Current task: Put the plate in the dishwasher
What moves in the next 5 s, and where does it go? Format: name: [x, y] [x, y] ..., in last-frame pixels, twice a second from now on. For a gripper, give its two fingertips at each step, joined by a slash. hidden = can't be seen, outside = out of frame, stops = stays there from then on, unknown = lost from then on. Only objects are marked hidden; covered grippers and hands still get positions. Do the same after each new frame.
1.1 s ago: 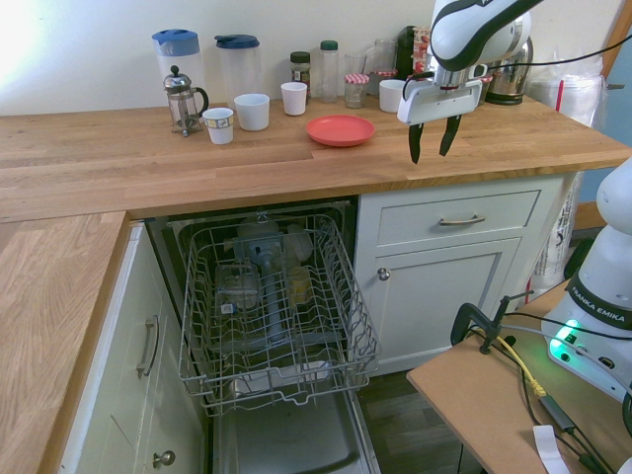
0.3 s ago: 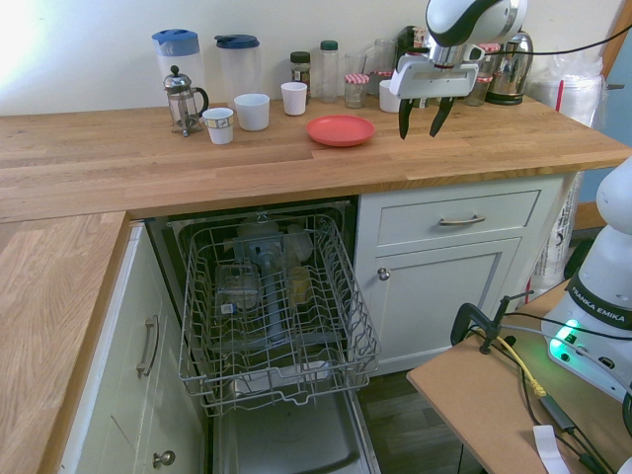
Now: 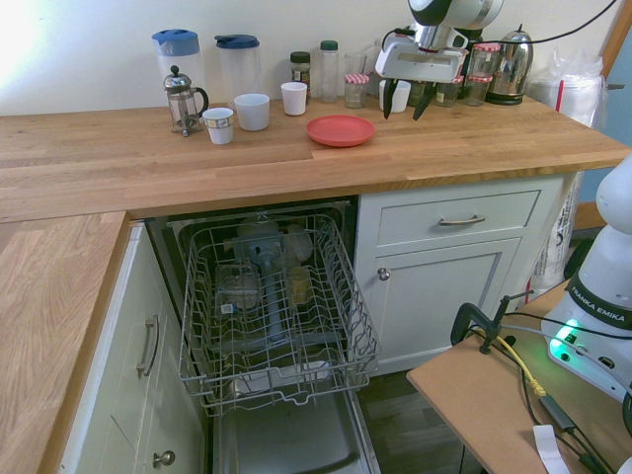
red plate: [340, 130] [340, 130] [340, 130] [340, 130] [340, 130] [340, 130] [339, 124] [346, 101] [334, 89] [301, 134] [286, 175]
robot gripper: [386, 118]/[415, 119] [365, 117]/[393, 122] [356, 118]/[382, 128] [352, 121]/[377, 130] [354, 126]/[374, 130] [361, 129]/[372, 128] [366, 124]/[371, 122] [375, 95]/[379, 93] [358, 68]/[363, 66] [311, 96]/[314, 92] [283, 130]/[284, 125]

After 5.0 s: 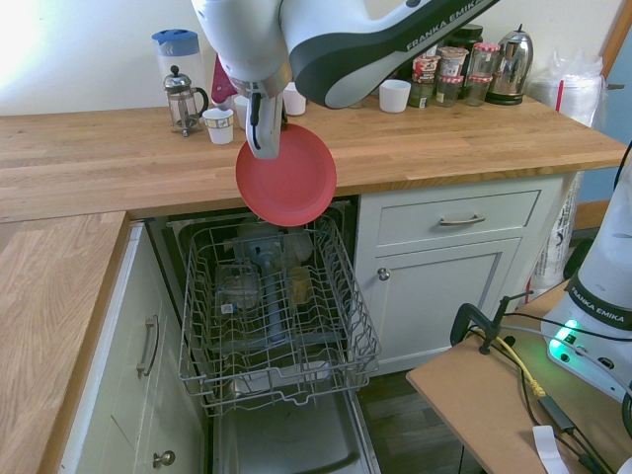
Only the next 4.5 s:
red plate: [286, 175] [270, 201] [249, 234] [243, 277] [244, 301] [243, 311] [244, 319] stops
robot gripper: [283, 130]/[284, 125] [260, 163]/[262, 158] [228, 210]/[230, 205] [218, 264]/[220, 259] [220, 292]/[222, 287] [224, 305]/[225, 300] [226, 318]/[226, 308] [226, 329]/[223, 303] [222, 331]/[218, 298] [216, 319]/[215, 285]

